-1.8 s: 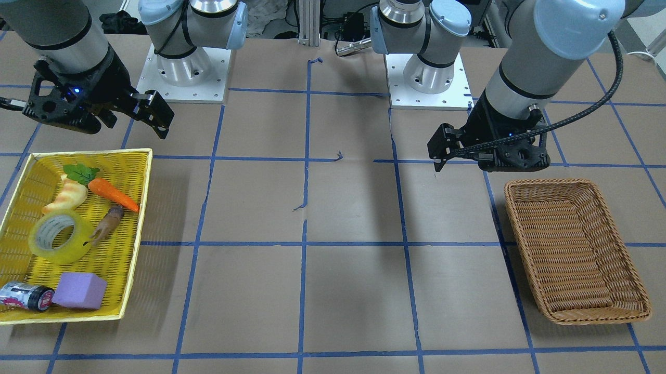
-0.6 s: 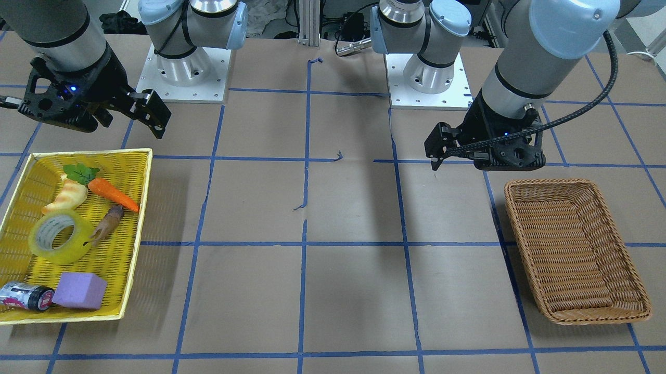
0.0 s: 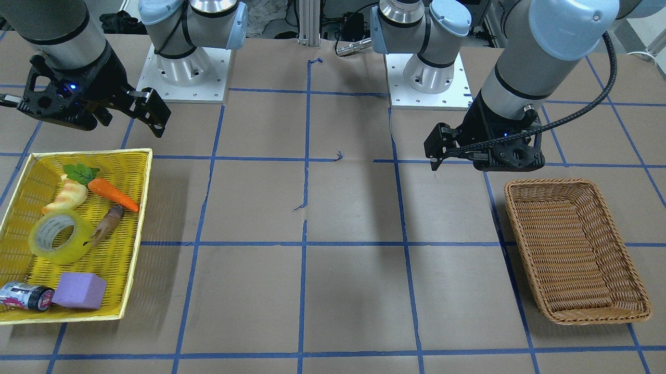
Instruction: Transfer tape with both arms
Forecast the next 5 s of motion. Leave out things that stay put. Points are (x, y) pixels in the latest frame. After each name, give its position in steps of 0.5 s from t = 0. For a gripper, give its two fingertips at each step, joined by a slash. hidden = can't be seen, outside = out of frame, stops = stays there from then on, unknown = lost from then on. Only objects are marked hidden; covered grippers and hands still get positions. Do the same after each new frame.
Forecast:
yellow tape roll: (61, 237) (61, 237) (61, 237) (61, 237) (61, 237) (61, 237) (61, 237) (61, 237) (61, 237) (66, 235) (79, 227)
robot's right gripper: (160, 133)/(112, 123) (159, 134)/(111, 123) (158, 135)/(110, 125) (116, 156)/(70, 145) (87, 177)/(37, 181) (72, 192)/(28, 206) (83, 199)/(42, 217) (99, 207)/(62, 226) (101, 212)/(72, 227) (92, 218)/(76, 226) (80, 212)/(70, 216)

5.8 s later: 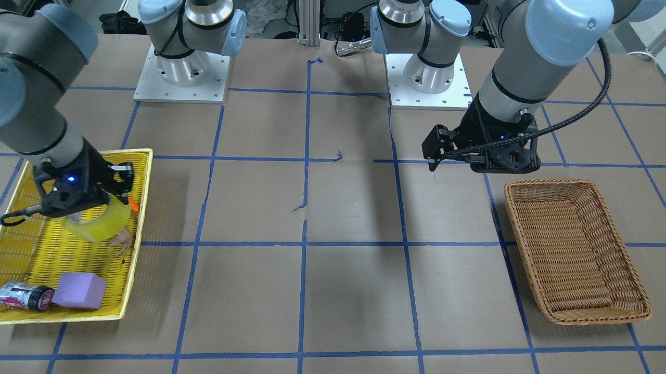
yellow tape roll: (98, 216) (191, 205) (282, 194) (311, 192) (324, 193) (329, 195) stops
robot's left gripper: (479, 168)/(432, 168) (478, 168)/(432, 168) (478, 169)/(432, 168) (477, 171)/(431, 170) (477, 171)/(431, 171) (477, 171)/(431, 171) (471, 169)/(425, 168) (446, 164)/(401, 163) (384, 166)/(344, 164) (372, 171)/(336, 169) (369, 182)/(335, 180)
robot's right gripper: (129, 200)/(118, 204) (234, 197)/(224, 198) (308, 185)/(299, 186) (341, 181)/(333, 182) (348, 185)/(340, 187) (360, 183)/(341, 187) (349, 187)/(310, 192) (253, 199)/(210, 196) (179, 181)/(131, 174) (173, 166)/(125, 159) (174, 163)/(126, 156)

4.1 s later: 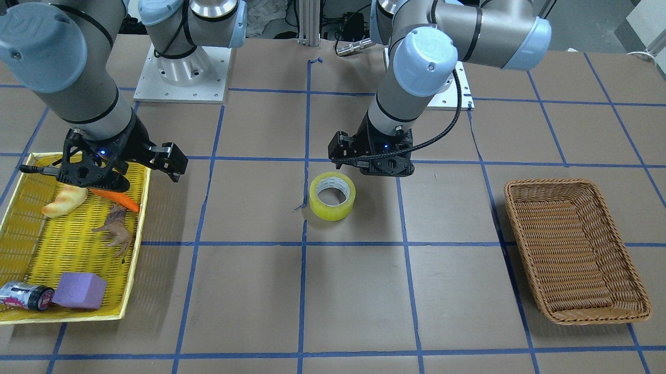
yellow tape roll: (332, 196) (332, 196) (332, 197) (334, 199) (336, 200) (377, 204) (477, 207) (528, 212) (535, 217) (542, 222) (547, 225)
robot's left gripper: (380, 167)/(340, 165) (371, 171)/(336, 169) (369, 185)/(334, 183) (369, 203)/(336, 201) (359, 204)/(350, 204) (393, 208)/(384, 208) (501, 213)/(492, 212) (586, 219)/(576, 218) (597, 228)/(587, 227) (561, 227)/(553, 226) (573, 229)/(563, 228)
robot's right gripper: (177, 178)/(129, 171) (173, 165)/(125, 158) stops

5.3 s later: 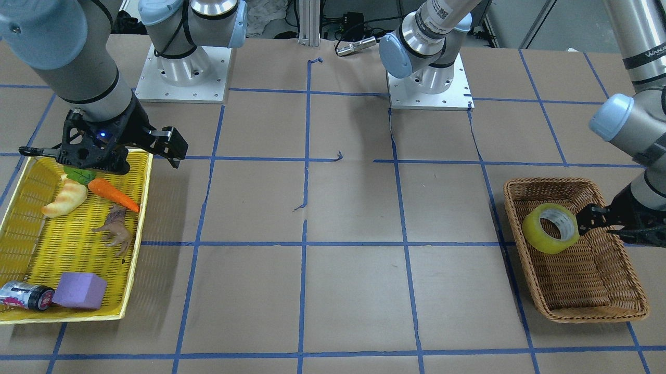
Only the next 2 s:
robot's left gripper: (614, 236)/(581, 233) (636, 245)/(588, 241) (580, 224)/(535, 225) (513, 176)/(469, 178) (479, 150)/(434, 152)

